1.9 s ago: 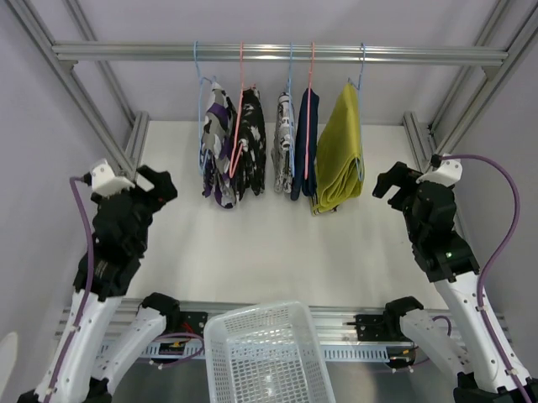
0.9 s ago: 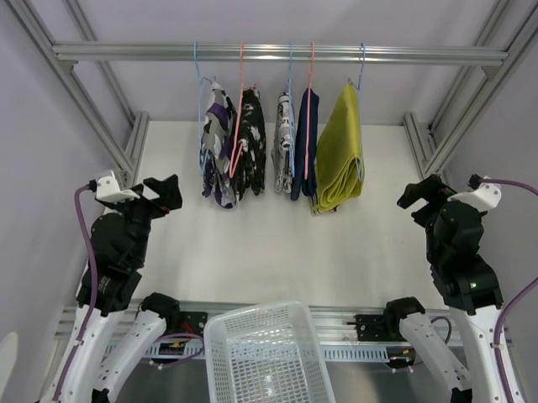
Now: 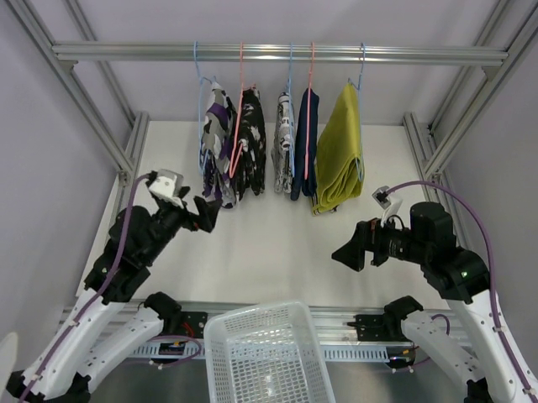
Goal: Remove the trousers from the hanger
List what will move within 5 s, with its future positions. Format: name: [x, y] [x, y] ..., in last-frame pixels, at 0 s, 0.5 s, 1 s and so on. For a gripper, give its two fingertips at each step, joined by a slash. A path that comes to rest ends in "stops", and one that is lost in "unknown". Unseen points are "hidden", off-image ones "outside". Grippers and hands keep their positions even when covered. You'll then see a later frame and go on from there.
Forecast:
white plastic basket: [269, 368] [269, 368] [269, 368] [269, 368] [269, 369] [265, 356] [277, 294] [283, 254] [281, 255] [279, 256] [277, 258]
robot's left gripper: [191, 187]/[221, 198] [259, 244]/[269, 276] [264, 260]/[272, 293] [272, 286]/[274, 318] [271, 306]/[271, 313] [269, 295]/[271, 301] [251, 239]/[255, 241] [229, 226]/[233, 226] [209, 222]/[239, 227] stops
robot's right gripper: [333, 254]/[353, 244] [339, 227]/[365, 221] [356, 223]/[384, 218] [356, 221]/[385, 217] [358, 221]/[387, 217] [359, 220]/[388, 218] [359, 220]/[389, 218] [358, 220]/[387, 218] [356, 205]/[383, 205] [370, 191]/[382, 192] [372, 190]/[381, 191]

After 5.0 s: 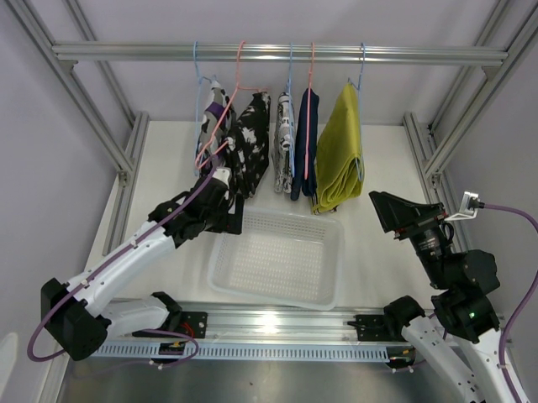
white plastic basket: [277, 258] [277, 258] [277, 258] [277, 258] [275, 259] [273, 261] [269, 263] [269, 263] [269, 263] [267, 265] [265, 268]
robot's left gripper: [210, 219]/[239, 223] [209, 219]/[239, 223] [217, 219]/[246, 226] [217, 230]/[245, 241] [216, 231]/[245, 240] [222, 231]/[250, 241] [215, 228]/[244, 237] [221, 230]/[249, 242] [257, 257]/[273, 286] [271, 273]/[279, 306] [273, 277]/[279, 309]
robot's right gripper: [372, 190]/[381, 191] [375, 184]/[387, 188] [346, 207]/[373, 217] [357, 203]/[382, 214] [343, 215]/[367, 225] [330, 219]/[354, 227] [303, 217]/[327, 223] [305, 206]/[329, 212] [331, 206]/[358, 212] [348, 207]/[376, 214] [352, 211]/[380, 218]

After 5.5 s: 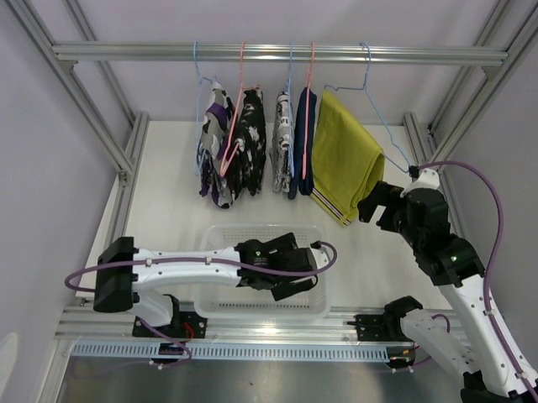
white plastic basket: [263, 271] [263, 271] [263, 271] [257, 266] [235, 256] [212, 247] [205, 244] [210, 245] [213, 247] stops
robot's left gripper: [271, 253]/[283, 283] [282, 276]/[288, 312] [276, 297]/[276, 332] [276, 297]/[277, 304] [267, 284]/[268, 287] [251, 270]/[254, 272] [241, 263]/[244, 264] [240, 266]/[246, 270] [234, 266]/[256, 280] [232, 226]/[263, 242] [161, 169]/[199, 163]
robot's right gripper: [360, 203]/[390, 210] [369, 207]/[400, 215] [370, 209]/[402, 217] [368, 212]/[399, 219] [368, 213]/[399, 219] [367, 213]/[398, 219] [367, 214]/[398, 220] [367, 214]/[398, 220] [366, 214]/[397, 220] [363, 209]/[394, 215] [358, 208]/[388, 211]

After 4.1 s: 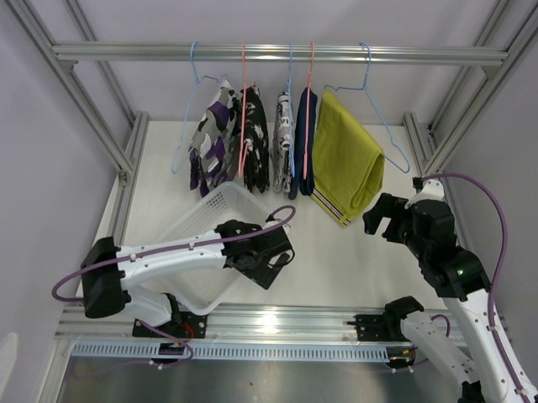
white plastic basket: [214, 248] [215, 248] [216, 248] [218, 249] [222, 251] stops
purple camouflage trousers: [214, 141] [215, 141] [215, 141] [215, 143] [215, 145] [215, 147] [218, 149] [209, 147] [206, 148] [214, 158] [219, 166]
light blue wire hanger: [198, 111] [198, 111] [198, 111] [198, 111] [200, 112] [202, 112] [205, 109] [193, 102] [186, 106] [189, 124] [190, 140]
robot's left gripper: [238, 261]/[264, 280] [209, 211]/[242, 221] [153, 159]/[190, 149] [188, 119]/[212, 112] [213, 121]/[220, 119] [216, 114]/[217, 113] [218, 110]/[218, 110] [205, 100]/[205, 100] [186, 96]/[186, 96] [194, 116]/[194, 116] [190, 138]/[190, 138]
robot's right gripper: [366, 214]/[396, 220] [363, 207]/[394, 213] [356, 208]/[386, 211] [353, 209]/[383, 212] [352, 211]/[382, 213] [352, 211]/[382, 214] [350, 211]/[380, 215] [346, 212]/[376, 215] [342, 204]/[372, 207] [329, 163]/[363, 162] [233, 180]/[267, 160]

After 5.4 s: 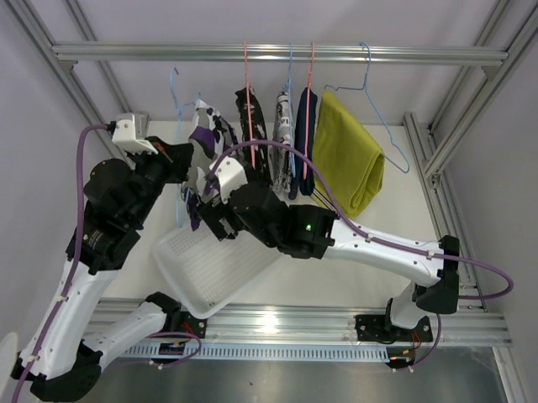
purple camouflage trousers: [212, 170] [212, 168] [212, 170] [212, 169] [214, 165] [215, 164] [216, 169] [216, 181] [215, 187] [230, 155] [238, 149]
light blue wire hanger: [184, 149] [182, 150] [182, 150] [182, 150] [182, 147] [183, 146] [184, 144] [182, 138] [178, 131] [184, 127] [196, 130]
robot's left gripper: [190, 143]/[190, 143] [187, 145]/[187, 145] [186, 144]/[186, 144] [187, 144]/[187, 144] [187, 143]/[187, 143] [186, 141]/[186, 141] [189, 139]/[189, 139] [184, 134]/[184, 134] [177, 132]/[177, 132] [184, 131]/[184, 131] [202, 135]/[202, 135]
robot's right gripper: [209, 214]/[238, 189] [193, 217]/[220, 191] [196, 193]/[224, 171] [195, 182]/[223, 163] [201, 174]/[213, 166] [204, 166]/[206, 165] [207, 157]/[209, 156] [203, 146]/[205, 145] [210, 140]/[213, 138] [229, 93]/[232, 92] [230, 93]/[233, 92]

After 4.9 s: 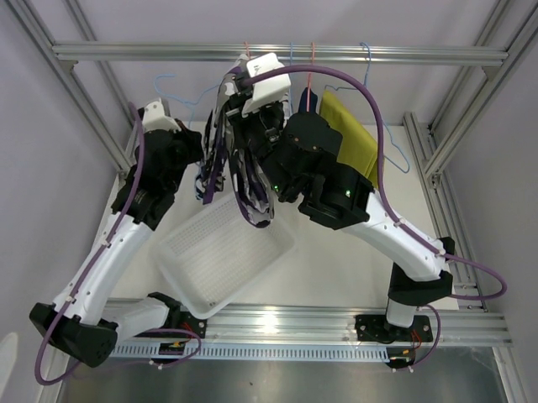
purple camouflage trousers: [236, 148] [251, 157] [277, 169] [269, 214] [283, 210] [270, 224] [240, 238] [223, 244] stops
light blue wire hanger: [194, 129] [212, 138] [205, 148] [178, 144] [164, 141] [170, 148] [167, 150] [164, 152] stops
robot's left gripper: [199, 134]/[199, 134] [213, 143]/[213, 143] [198, 151]/[198, 151] [180, 146]/[180, 146] [163, 142]/[163, 142] [170, 148]/[170, 148] [168, 152]/[168, 152] [164, 152]/[164, 152] stops
robot's right gripper: [230, 93]/[233, 92] [239, 95]/[242, 94] [279, 104]/[282, 103] [260, 156]/[263, 155] [284, 155]/[286, 154] [255, 171]/[256, 170] [199, 210]/[200, 209] [168, 249]/[185, 225] [185, 227]/[187, 225] [196, 232]/[196, 231] [206, 229]/[207, 228]

